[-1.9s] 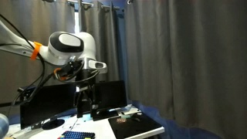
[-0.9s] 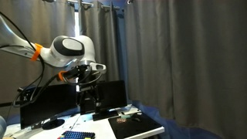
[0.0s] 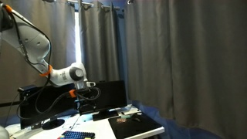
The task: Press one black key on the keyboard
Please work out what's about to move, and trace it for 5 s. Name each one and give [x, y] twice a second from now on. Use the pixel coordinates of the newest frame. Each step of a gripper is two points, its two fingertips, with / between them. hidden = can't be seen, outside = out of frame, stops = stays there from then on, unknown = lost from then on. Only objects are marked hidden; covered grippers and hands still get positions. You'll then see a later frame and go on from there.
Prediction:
gripper: [95, 112]/[83, 115] [91, 115]/[79, 118] [91, 115]/[79, 118] [90, 117]/[79, 119] [88, 122]/[77, 124] [86, 126]/[80, 127] [84, 128]/[84, 128] [83, 131]/[83, 131] [83, 132]/[83, 132] stops

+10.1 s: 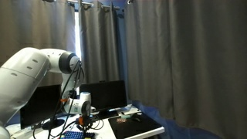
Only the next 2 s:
gripper: [85, 134]/[85, 134] [85, 134]/[85, 134] [87, 130]/[86, 131] [90, 125]/[84, 127] [93, 116]/[83, 117]

